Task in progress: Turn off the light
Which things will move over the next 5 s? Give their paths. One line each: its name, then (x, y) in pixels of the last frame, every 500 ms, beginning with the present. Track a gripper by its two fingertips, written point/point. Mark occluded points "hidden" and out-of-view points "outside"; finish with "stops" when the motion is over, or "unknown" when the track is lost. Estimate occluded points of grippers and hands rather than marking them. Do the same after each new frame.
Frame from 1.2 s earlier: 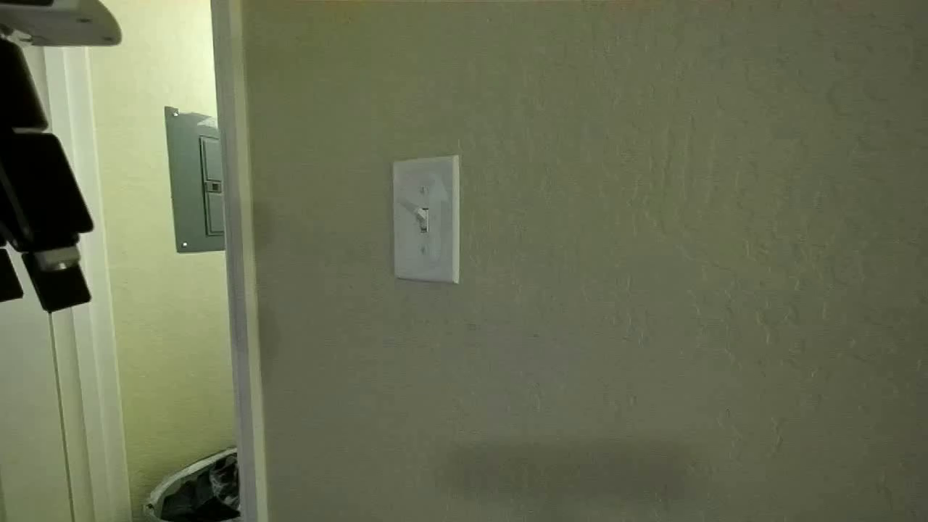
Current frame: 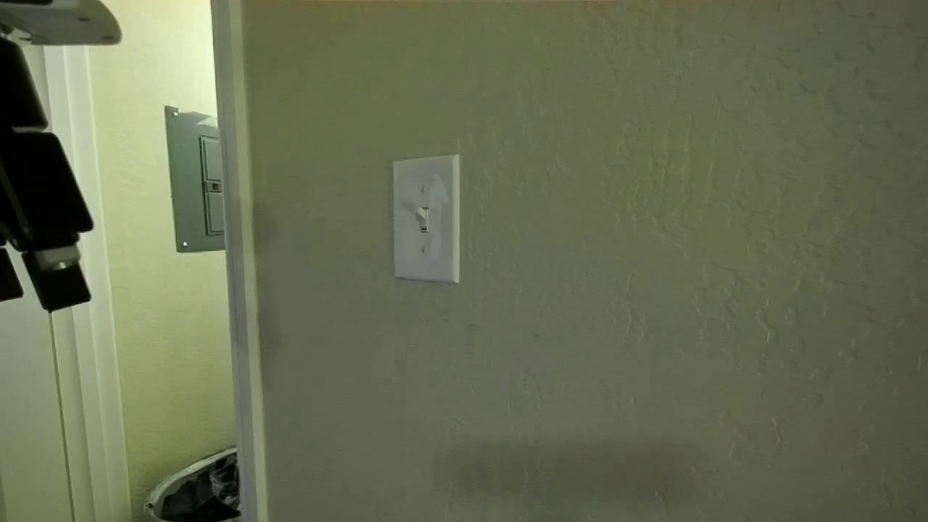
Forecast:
black two-finger gripper: (68, 304)/(3, 297) (89, 316)/(23, 309) (184, 334)/(122, 324) (247, 325)/(185, 322) (307, 321)/(238, 321) (366, 309)/(295, 312) (399, 266)/(352, 272) (391, 229)/(376, 231) (392, 199)/(387, 198) (401, 175)/(396, 173) (407, 187)/(402, 185)

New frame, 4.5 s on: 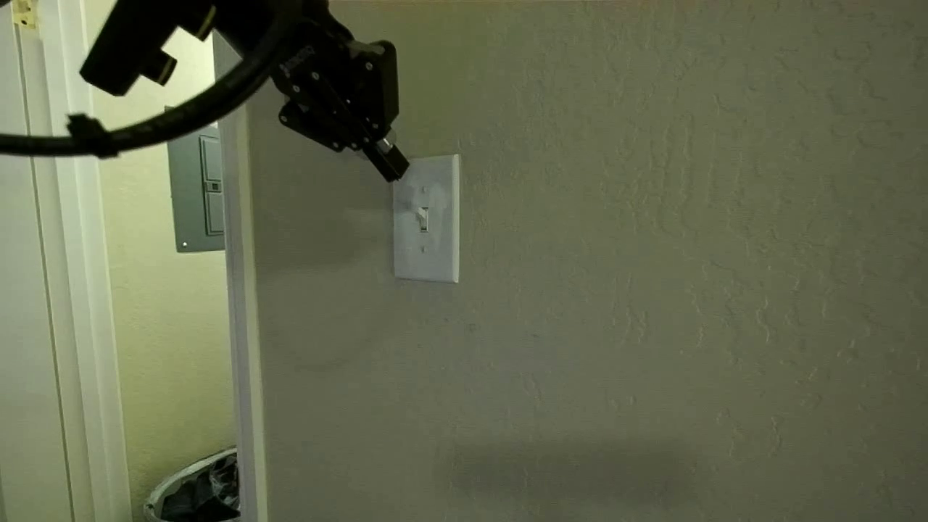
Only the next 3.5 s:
black two-finger gripper: (400, 174)/(396, 173) (406, 186)/(402, 185) (412, 198)/(408, 197) (416, 210)/(412, 209) (416, 222)/(412, 221) (383, 248)/(378, 246) (259, 315)/(251, 313) (151, 377)/(141, 373)

